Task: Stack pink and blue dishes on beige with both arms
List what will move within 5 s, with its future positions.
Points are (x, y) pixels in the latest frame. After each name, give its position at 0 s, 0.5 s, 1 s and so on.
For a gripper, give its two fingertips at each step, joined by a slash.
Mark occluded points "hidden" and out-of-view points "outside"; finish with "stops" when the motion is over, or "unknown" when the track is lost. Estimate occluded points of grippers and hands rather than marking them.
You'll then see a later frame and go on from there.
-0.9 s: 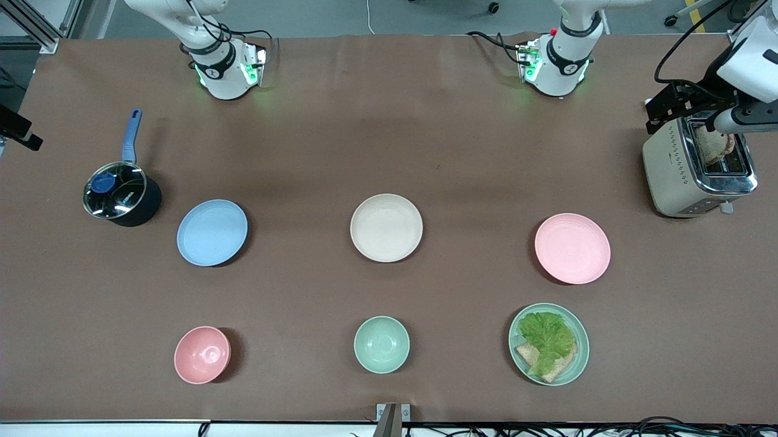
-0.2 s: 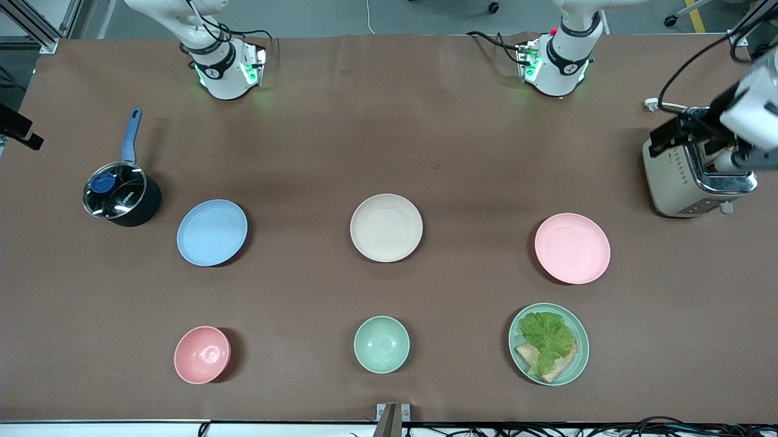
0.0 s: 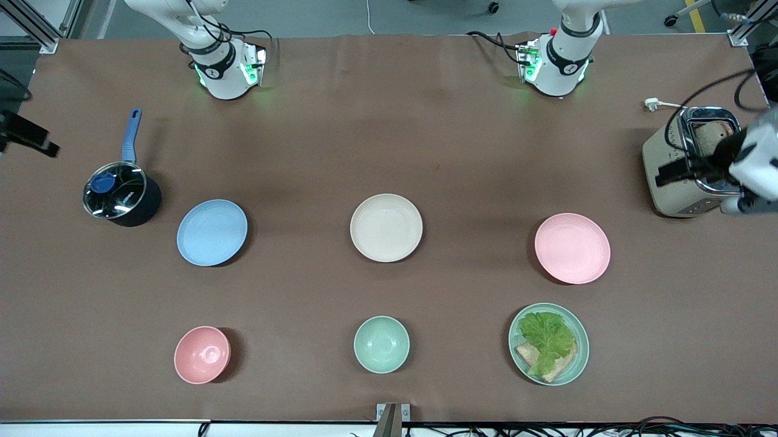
blue plate: (213, 233) (213, 233) (213, 233) (213, 233) (213, 233) (215, 231) (197, 234) (214, 238) (283, 242) (323, 233) (344, 228)
pink plate: (573, 248) (573, 248) (573, 248) (573, 248) (576, 248) (564, 238) (495, 227) (422, 218) (397, 220) (394, 224) (393, 225)
robot's left gripper: (659, 183)/(705, 180) (641, 234)/(675, 236) (610, 245)/(631, 247) (606, 246)/(619, 248) (608, 247)/(612, 248) (604, 243)/(605, 243) (534, 222)/(535, 222) (458, 208)/(459, 208) (429, 210)/(431, 210) (428, 216)/(430, 216) (420, 223)/(436, 221)
robot's right gripper: (12, 150)/(59, 155) (97, 224)/(128, 218) (133, 244)/(155, 233) (166, 244)/(182, 234) (180, 241)/(190, 235) (187, 238)/(188, 237) (165, 238)/(166, 238) (179, 236)/(180, 236) (250, 238)/(251, 238) (290, 228)/(292, 228) (309, 219)/(311, 219)

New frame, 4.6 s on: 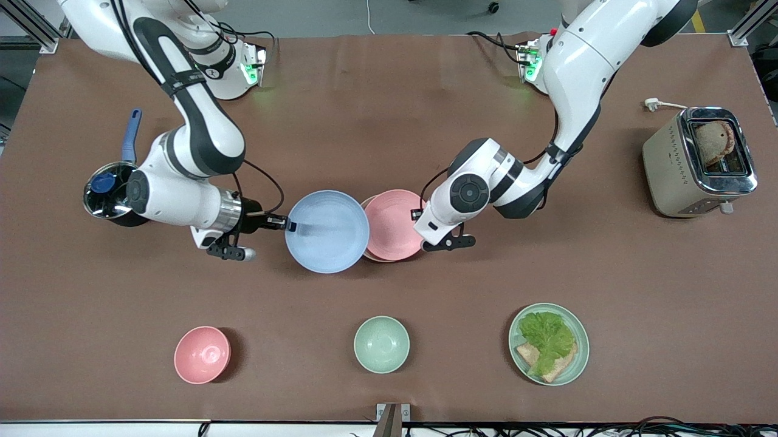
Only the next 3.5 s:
blue plate: (327, 232) (346, 228) (365, 224) (381, 221) stops
robot's left gripper: (428, 216)/(429, 216) (420, 225)/(438, 223) (492, 241)/(533, 232) (616, 214)/(667, 212) (672, 156)/(732, 154) (666, 140)/(723, 140) (650, 132)/(704, 131) (653, 129)/(707, 128)
robot's right gripper: (293, 227)/(294, 227) (311, 218)/(313, 218) (336, 209)/(337, 209) (349, 214)/(351, 214) (338, 217)/(358, 219) (224, 216)/(257, 218) (71, 178)/(112, 186) outside/(39, 135)

